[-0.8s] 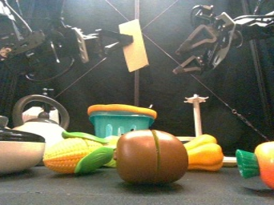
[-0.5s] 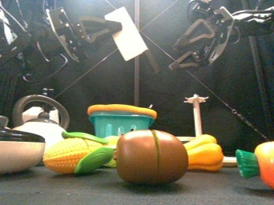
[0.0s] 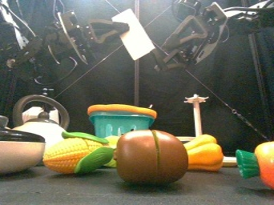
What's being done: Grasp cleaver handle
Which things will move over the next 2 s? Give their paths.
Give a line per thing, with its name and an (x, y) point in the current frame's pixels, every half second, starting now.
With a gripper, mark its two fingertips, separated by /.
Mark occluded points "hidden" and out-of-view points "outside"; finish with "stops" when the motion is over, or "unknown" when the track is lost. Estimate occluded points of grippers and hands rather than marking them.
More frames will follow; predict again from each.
toy cleaver: (137, 38) (136, 41) (136, 43) stops
left gripper: (129, 27)/(128, 29) (128, 30)/(127, 32) (127, 33)/(125, 36) (127, 33)/(121, 40) (126, 33)/(117, 42)
right gripper: (159, 50)/(155, 68) (156, 57)/(152, 67) (153, 63)/(150, 67) stops

